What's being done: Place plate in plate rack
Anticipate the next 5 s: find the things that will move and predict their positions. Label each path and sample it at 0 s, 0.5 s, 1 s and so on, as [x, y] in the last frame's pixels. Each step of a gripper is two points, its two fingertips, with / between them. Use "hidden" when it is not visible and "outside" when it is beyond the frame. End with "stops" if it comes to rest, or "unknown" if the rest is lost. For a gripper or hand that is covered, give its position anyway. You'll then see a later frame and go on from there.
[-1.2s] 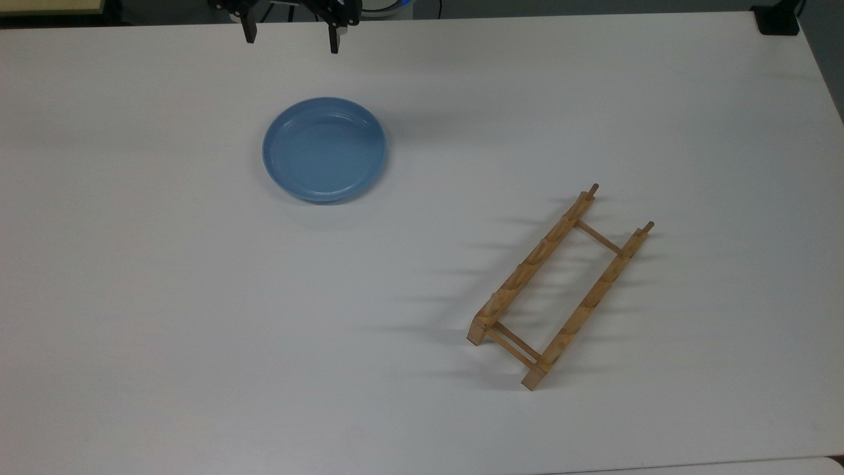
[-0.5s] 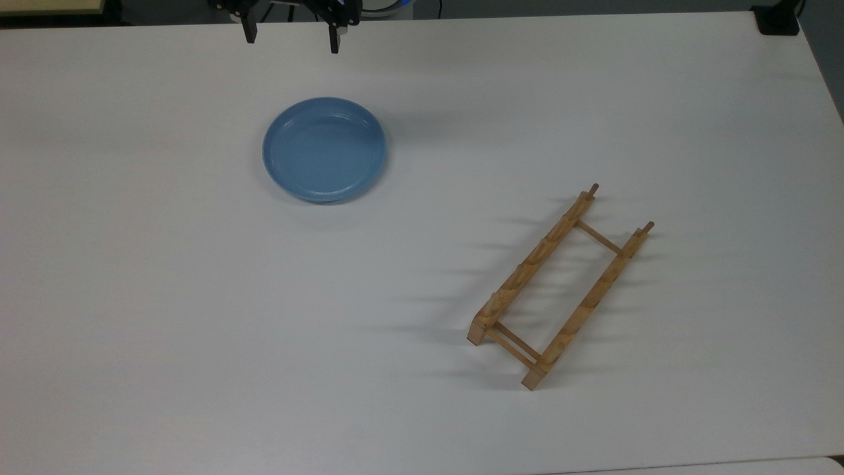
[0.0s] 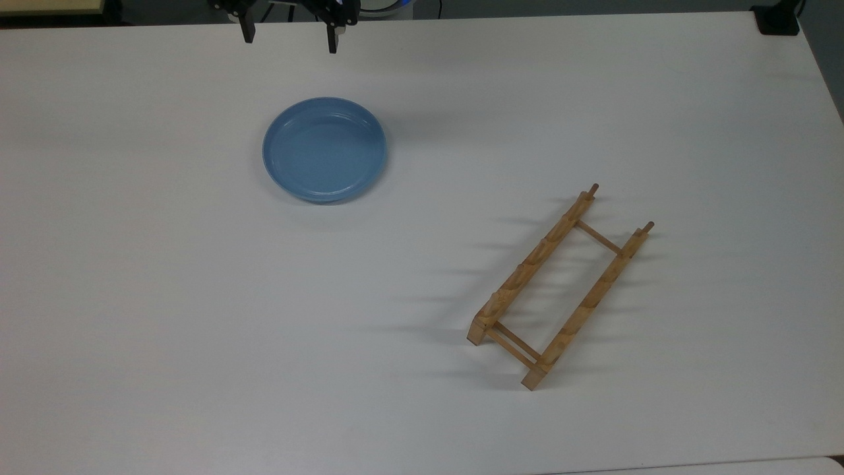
blue plate: [324, 150] [324, 150] [324, 150] [324, 150] [324, 150] [325, 151] [332, 177] [333, 187] [367, 186] [410, 183] [472, 199]
gripper: [255, 38]/[330, 48] [228, 35]/[302, 26] [211, 84]/[275, 75] [236, 144]/[290, 138] [249, 168]/[296, 164] [254, 182]/[293, 181] [270, 185]/[277, 186] [268, 184]/[273, 185] [274, 174]/[278, 175] [326, 146]/[330, 147] [388, 136]/[393, 138]

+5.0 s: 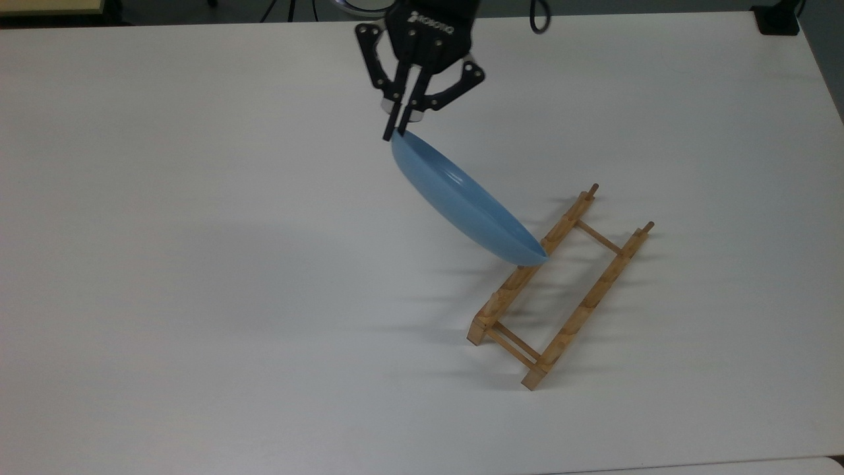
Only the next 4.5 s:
blue plate: [470, 198] [523, 214] [531, 253] [530, 267] [533, 282] [536, 300] [543, 307] stops
gripper: [386, 136]/[391, 138] [439, 150]/[444, 152] [458, 192]/[462, 195] [467, 209]/[471, 211] [471, 236]/[474, 238] [462, 225]/[494, 244] [447, 185]/[518, 225] [419, 114]/[486, 153] [383, 22]/[446, 58] outside/[404, 12]

